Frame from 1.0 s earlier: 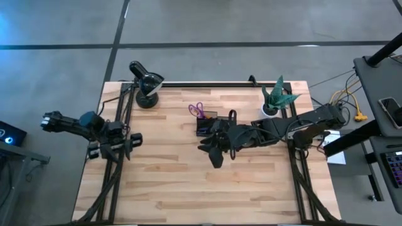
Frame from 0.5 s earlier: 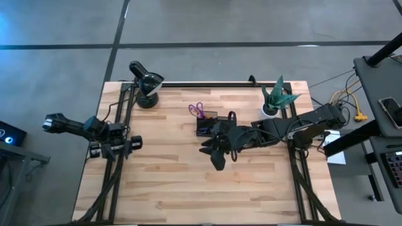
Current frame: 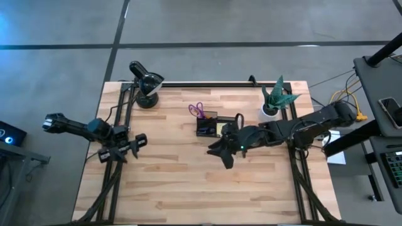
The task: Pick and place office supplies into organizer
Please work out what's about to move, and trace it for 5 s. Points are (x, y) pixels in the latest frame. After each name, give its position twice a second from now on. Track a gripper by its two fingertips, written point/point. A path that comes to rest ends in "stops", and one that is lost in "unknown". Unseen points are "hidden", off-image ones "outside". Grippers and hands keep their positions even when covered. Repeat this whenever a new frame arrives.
robot's left gripper: (139, 160)/(131, 163) (153, 149)/(147, 154) (159, 135)/(156, 141) (159, 132)/(155, 138) (161, 131)/(159, 137) (163, 126)/(163, 132) (166, 127)/(165, 133) (166, 129)/(165, 135) (162, 128)/(161, 134) (159, 128)/(157, 135) (146, 129)/(143, 136)
robot's right gripper: (207, 152)/(208, 148) (229, 147)/(228, 143) (248, 143)/(247, 139) (256, 137)/(255, 133) (257, 134)/(255, 130) (256, 135)/(255, 131) (255, 139)/(254, 136) (255, 141)/(253, 137) (253, 136)/(252, 132) (253, 136)/(252, 132) (256, 139)/(255, 135)

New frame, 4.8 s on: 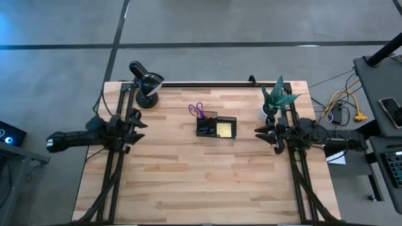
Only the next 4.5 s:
robot's left gripper: (150, 127)/(148, 135) (144, 128)/(141, 136) (155, 136)/(152, 143) (155, 136)/(153, 143) (157, 137)/(154, 144) stops
robot's right gripper: (255, 135)/(254, 131) (257, 143)/(255, 139) stops

